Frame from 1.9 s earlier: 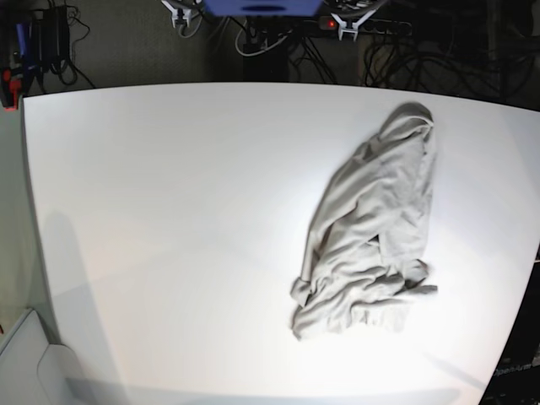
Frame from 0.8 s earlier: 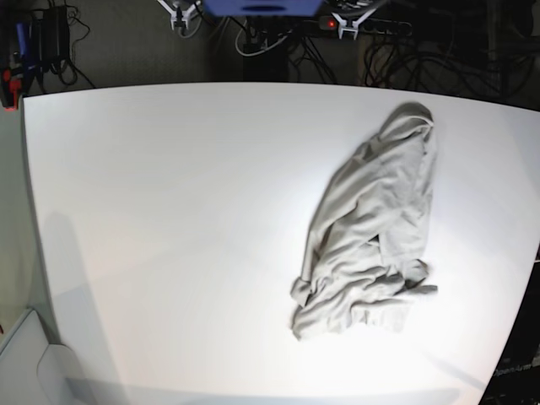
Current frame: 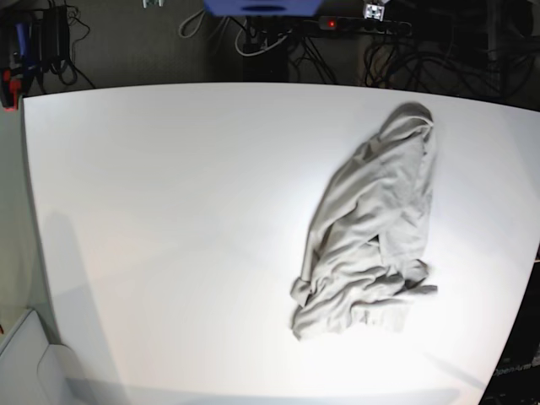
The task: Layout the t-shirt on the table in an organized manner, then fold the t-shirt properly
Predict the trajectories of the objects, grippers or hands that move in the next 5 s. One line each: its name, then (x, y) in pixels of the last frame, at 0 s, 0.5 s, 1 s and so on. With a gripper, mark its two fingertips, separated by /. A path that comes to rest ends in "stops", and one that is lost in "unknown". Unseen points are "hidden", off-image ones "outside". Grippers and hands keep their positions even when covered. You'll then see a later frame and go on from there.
robot's left gripper: outside (391, 20)/(390, 20) (401, 41)/(401, 41) (405, 61)/(405, 61) (406, 89)/(405, 89) (396, 135)/(396, 135) (397, 147)/(397, 147) (396, 149)/(395, 149) (395, 147)/(395, 147) (395, 147)/(395, 147) (396, 142)/(396, 142)
robot's right gripper: outside (152, 17)/(151, 17) (140, 45)/(138, 45) (123, 103)/(121, 103) (182, 128)/(180, 129) (214, 144)/(213, 145) (250, 162)/(249, 163) (282, 168)/(280, 169) (289, 185)/(275, 194) (311, 206)/(297, 213) (319, 230)/(305, 237)

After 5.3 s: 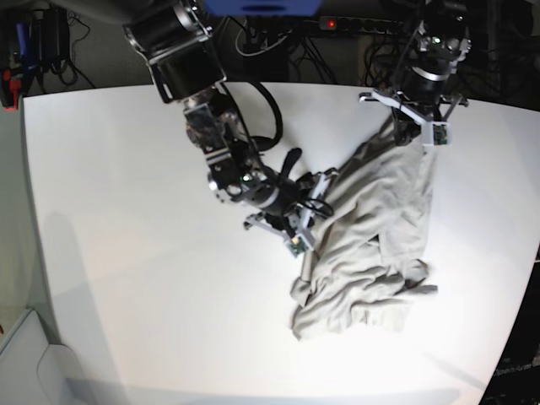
grey t-shirt: (371, 235) (371, 235) (371, 235) (371, 235) (368, 234) (357, 232) (336, 225) (289, 210) (270, 203) stops
robot's left gripper: (397, 143)/(397, 143) (426, 169)/(425, 169) (417, 176)/(417, 176) (427, 169)/(399, 173) (383, 177)/(381, 177) (353, 175)/(351, 175) (288, 175)/(286, 175) (206, 221)/(204, 220) (259, 205)/(201, 175) (337, 169)/(285, 154) (342, 164)/(291, 151)
robot's right gripper: (330, 213)/(317, 221) (342, 196)/(330, 204) (342, 193)/(330, 201) (342, 187)/(329, 196) (342, 189)/(329, 197) (295, 217)/(282, 223) (207, 247)/(193, 251) (172, 237)/(159, 241) (175, 234)/(162, 237) (175, 265)/(153, 271) (172, 236)/(143, 250)

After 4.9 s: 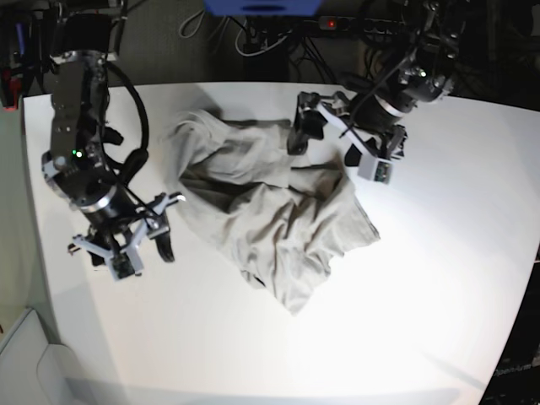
grey t-shirt: (270, 202) (271, 202) (273, 202) (272, 202) (266, 202) (223, 222) (187, 240) (185, 245) stops
robot's left gripper: (342, 164)/(291, 150) (345, 173)/(293, 159) (352, 171)/(299, 155) (364, 157)/(312, 143) (367, 158)/(315, 144) (382, 165)/(330, 154) (369, 180)/(316, 172) (370, 175)/(318, 168) (367, 187)/(314, 177) (261, 197)/(211, 179) (228, 207)/(179, 191)
robot's right gripper: (171, 256)/(143, 268) (183, 198)/(156, 213) (218, 173)/(193, 191) (235, 158)/(213, 175) (203, 198)/(202, 199) (120, 283)/(118, 284) (108, 310)/(107, 311) outside (117, 327)/(116, 327) (109, 278)/(86, 287) (86, 265)/(64, 272)

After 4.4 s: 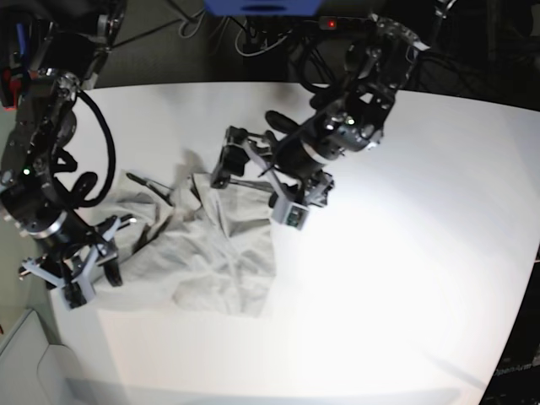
grey t-shirt: (184, 246) (184, 246) (184, 246) (185, 245) (202, 228) (253, 203) (274, 188) stops
robot's left gripper: (267, 202)/(216, 181) (230, 208)/(181, 193) (226, 199)/(179, 180) (202, 195)/(200, 194) (279, 241)/(276, 240) (361, 194)/(359, 193) (371, 160)/(369, 160) (382, 158)/(361, 155) (382, 158)/(361, 155) (382, 157)/(361, 155) (386, 154)/(366, 152)
robot's right gripper: (118, 281)/(95, 291) (84, 266)/(62, 273) (86, 260)/(64, 267) (88, 250)/(66, 257) (90, 247)/(68, 254) (128, 222)/(107, 232) (173, 171)/(143, 187) (189, 145)/(160, 159) (191, 156)/(163, 170) (211, 155)/(184, 169) (185, 184)/(183, 185)

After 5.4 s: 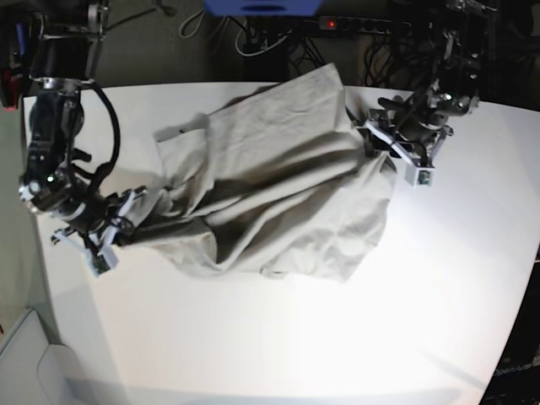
grey t-shirt: (274, 186) (246, 201) (246, 201) (246, 201) (246, 201) (235, 204) (225, 207) (218, 206) (217, 206) (217, 205) (221, 198)
robot's left gripper: (387, 156)/(367, 154) (386, 156)/(365, 154) (381, 156)/(360, 154) (381, 155)/(360, 153) (379, 156)/(358, 155) (378, 151)/(356, 148) (373, 147)/(351, 144) (371, 129)/(349, 126) (390, 182)/(359, 180) (373, 180)/(346, 184) (365, 166)/(363, 166)
robot's right gripper: (130, 241)/(128, 242) (107, 329)/(104, 330) (136, 313)/(118, 321) (116, 229)/(94, 238) (123, 206)/(102, 213) (110, 206)/(108, 207) (52, 299)/(50, 300) (59, 304)/(49, 306) (73, 249)/(53, 254) (74, 239)/(54, 243) (82, 217)/(62, 223)

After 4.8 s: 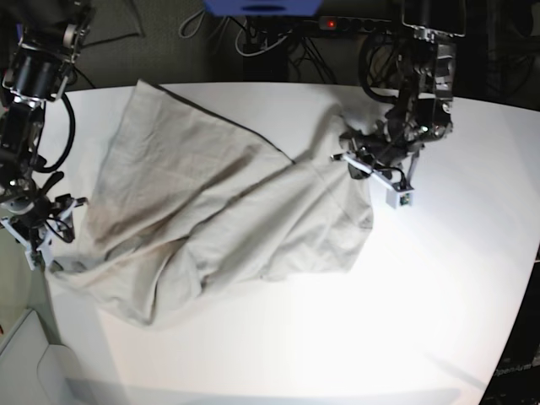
grey t-shirt: (217, 204) (225, 192) (231, 182) (233, 180) (233, 180) (233, 180) (233, 181) (233, 181) (244, 206) (249, 218) (248, 216)
robot's left gripper: (355, 175)/(353, 175) (393, 150)/(391, 151) (372, 129)/(358, 130) (436, 154)/(394, 158) (370, 253)/(332, 268) (331, 253)/(293, 268) (319, 245)/(292, 255) (310, 257)/(308, 258) (383, 346)/(381, 346) (412, 335)/(410, 335) (414, 256)/(367, 261)
robot's right gripper: (74, 238)/(54, 243) (104, 199)/(84, 206) (117, 191)/(98, 198) (117, 191)/(97, 198) (117, 190)/(98, 197) (118, 184)/(98, 191) (117, 186)/(98, 193) (117, 185)/(98, 193) (117, 184)/(98, 192) (119, 180)/(99, 187) (118, 175)/(98, 182)

